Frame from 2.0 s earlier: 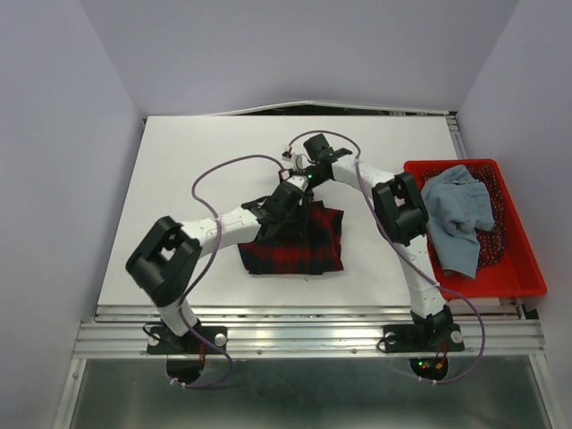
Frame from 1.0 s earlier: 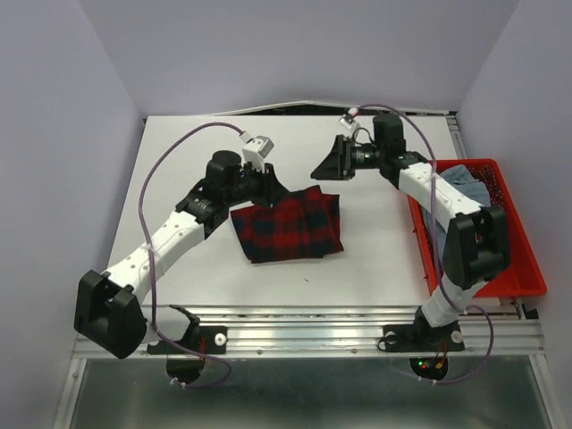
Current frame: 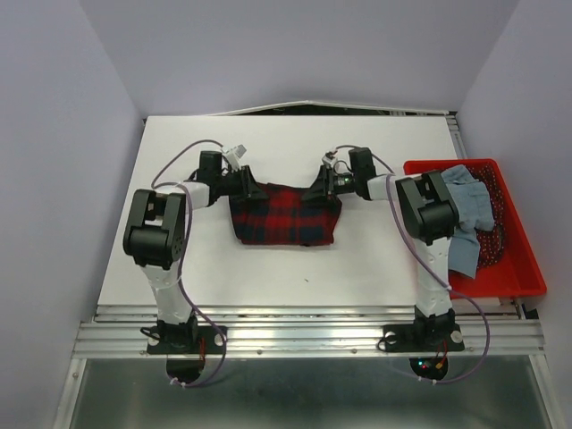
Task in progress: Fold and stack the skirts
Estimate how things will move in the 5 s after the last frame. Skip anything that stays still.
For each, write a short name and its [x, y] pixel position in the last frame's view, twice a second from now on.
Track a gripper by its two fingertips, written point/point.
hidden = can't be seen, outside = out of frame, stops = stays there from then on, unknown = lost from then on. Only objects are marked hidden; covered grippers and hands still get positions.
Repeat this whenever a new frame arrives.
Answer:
red plaid skirt: [285, 214] [283, 212] [282, 201] [260, 183] [232, 162] [208, 145] stops
robot's left gripper: [262, 197]/[267, 196] [264, 170]/[291, 183] [278, 228]/[304, 234] [252, 199]/[278, 198] [201, 170]/[225, 176] [204, 151]/[221, 164] [192, 100]/[217, 115] [162, 126]/[198, 143] [180, 186]/[210, 201] [183, 191]/[211, 206] [190, 184]/[217, 199]
robot's right gripper: [300, 200]/[304, 205] [314, 144]/[327, 146] [338, 169]/[360, 168] [338, 174]/[361, 173] [338, 178]/[360, 176] [338, 180]/[361, 178] [354, 150]/[380, 146] [406, 171]/[439, 167] [459, 199]/[493, 200] [451, 210]/[469, 210] [469, 180]/[469, 180]

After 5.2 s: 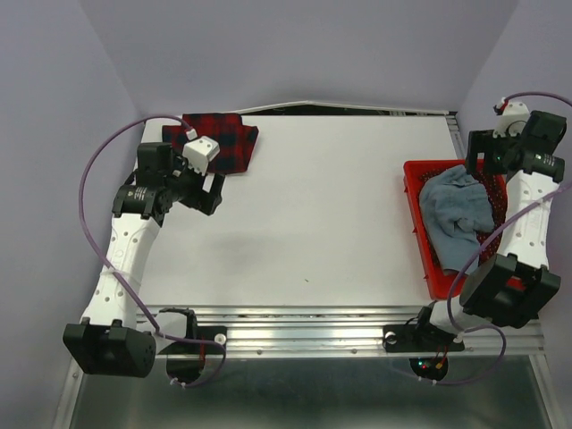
blue denim skirt: [457, 216] [457, 216] [457, 216] [462, 193] [426, 150] [326, 207] [309, 240] [310, 244] [310, 244] [311, 239] [309, 235]
robot's left gripper: [195, 184]/[221, 199] [199, 181]/[225, 195] [201, 181]/[226, 195] [203, 174]/[229, 188] [205, 158]/[231, 170] [200, 157]/[226, 169] [213, 189]/[232, 204] [272, 169]/[286, 186] [295, 193]/[306, 207] [299, 191]/[299, 191] [291, 175]/[291, 175]
robot's right gripper: [467, 163]/[498, 161] [457, 205]/[485, 207] [463, 206]/[465, 207] [468, 176]/[468, 176] [442, 90]/[442, 90] [338, 160]/[338, 160] [351, 277]/[354, 261] [362, 235]/[377, 219] [354, 260]/[364, 250] [356, 259]/[356, 259] [362, 253]/[373, 245]

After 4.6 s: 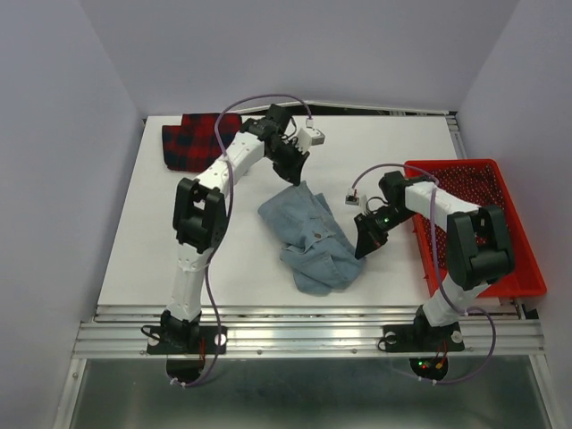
blue denim skirt: [311, 239] [309, 234] [307, 235] [313, 190] [318, 147] [315, 160] [300, 229] [300, 234] [301, 239] stops
robot's left gripper: [299, 184]/[299, 184] [290, 176]/[290, 176] [286, 178]/[286, 178] [263, 146]/[263, 146] [256, 82]/[256, 82] [242, 129]/[242, 129] [225, 171]/[225, 171] [257, 165]/[257, 165] [244, 127]/[258, 136] [285, 245]/[290, 260] [295, 268]/[301, 283]
robot's right gripper: [356, 258]/[356, 258] [364, 252]/[375, 244] [354, 250]/[360, 251] [356, 207]/[356, 207] [380, 110]/[380, 110] [394, 128]/[394, 128] [400, 163]/[400, 163] [368, 191]/[368, 191] [365, 167]/[383, 160] [367, 231]/[374, 229] [372, 244]/[379, 243]

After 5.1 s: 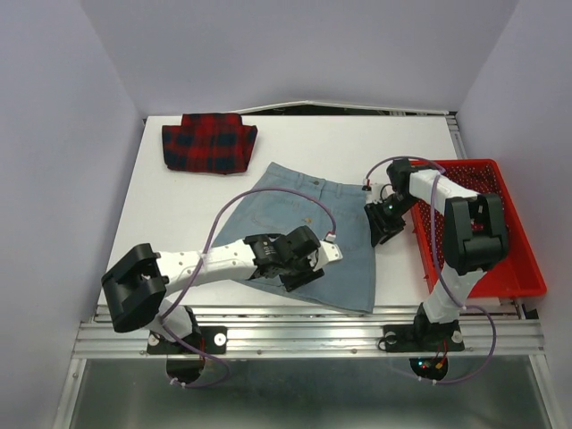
blue denim skirt: [301, 240] [301, 240] [302, 240] [303, 241] [303, 239] [303, 231] [304, 223] [296, 234] [284, 244] stops
robot's left gripper: [295, 269]/[301, 284] [294, 277]/[294, 277] [303, 284]/[304, 285] [274, 239]/[282, 252] [227, 233]/[233, 237] [243, 194]/[247, 196] [248, 173]/[255, 178] [251, 218]/[258, 222] [256, 204]/[263, 209] [269, 213]/[274, 219] [252, 146]/[257, 157]
robot's right gripper: [373, 245]/[380, 243] [374, 246]/[381, 244] [373, 244]/[380, 242] [369, 195]/[377, 191] [373, 218]/[377, 215] [371, 249]/[374, 246] [360, 196]/[363, 192] [363, 236]/[365, 233] [328, 278]/[330, 274] [323, 250]/[329, 237] [342, 186]/[350, 177]

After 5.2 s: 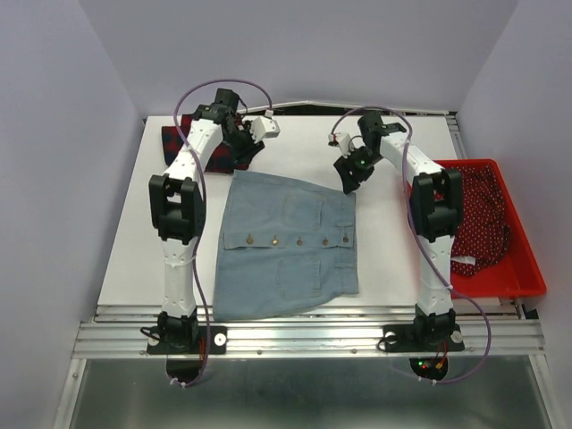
blue denim skirt: [282, 246] [282, 246] [282, 246] [296, 243] [304, 224] [307, 183] [316, 182] [323, 188] [321, 195] [320, 216] [319, 236]
robot's left gripper: [248, 154]/[251, 164] [247, 161]/[249, 170] [251, 169]/[251, 174] [256, 173]/[256, 173] [261, 154]/[261, 154] [256, 102]/[256, 102] [243, 147]/[243, 147] [268, 164]/[270, 168] [281, 210]/[281, 212] [296, 264]/[295, 267] [285, 143]/[286, 155]
robot's right gripper: [345, 192]/[353, 184] [349, 199]/[353, 194] [351, 198]/[351, 198] [359, 189]/[359, 189] [366, 175]/[366, 175] [373, 137]/[373, 137] [377, 171]/[377, 171] [371, 192]/[371, 192] [370, 195]/[370, 195] [368, 203]/[368, 203] [367, 215]/[367, 215]

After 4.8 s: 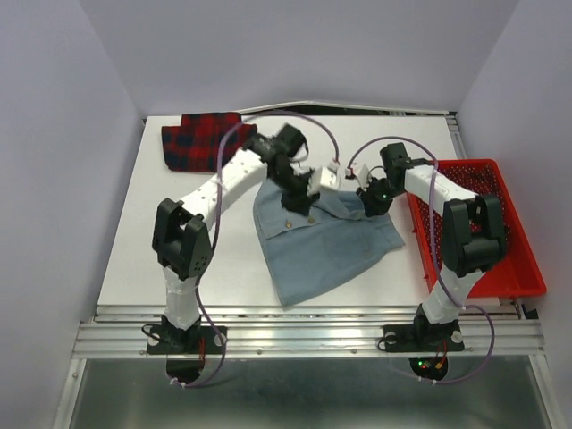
blue denim skirt: [319, 237] [319, 235] [320, 236] [319, 231] [317, 222] [310, 205] [310, 210] [315, 223] [314, 223] [314, 223] [307, 220]
robot's left gripper: [309, 212]/[308, 219] [274, 155]/[277, 168] [285, 157]/[287, 170] [287, 172]/[287, 177] [271, 161]/[271, 161] [256, 128]/[256, 128] [269, 234]/[269, 234] [270, 233]/[273, 243] [272, 227]/[276, 237] [269, 243]/[270, 245] [268, 237]/[273, 246]
robot's right gripper: [367, 214]/[367, 214] [368, 223]/[368, 223] [368, 227]/[368, 227] [369, 225]/[369, 225] [365, 190]/[365, 190] [368, 150]/[368, 150] [376, 208]/[376, 208] [371, 218]/[378, 202] [364, 211]/[365, 210] [361, 230]/[361, 230] [345, 196]/[349, 195]

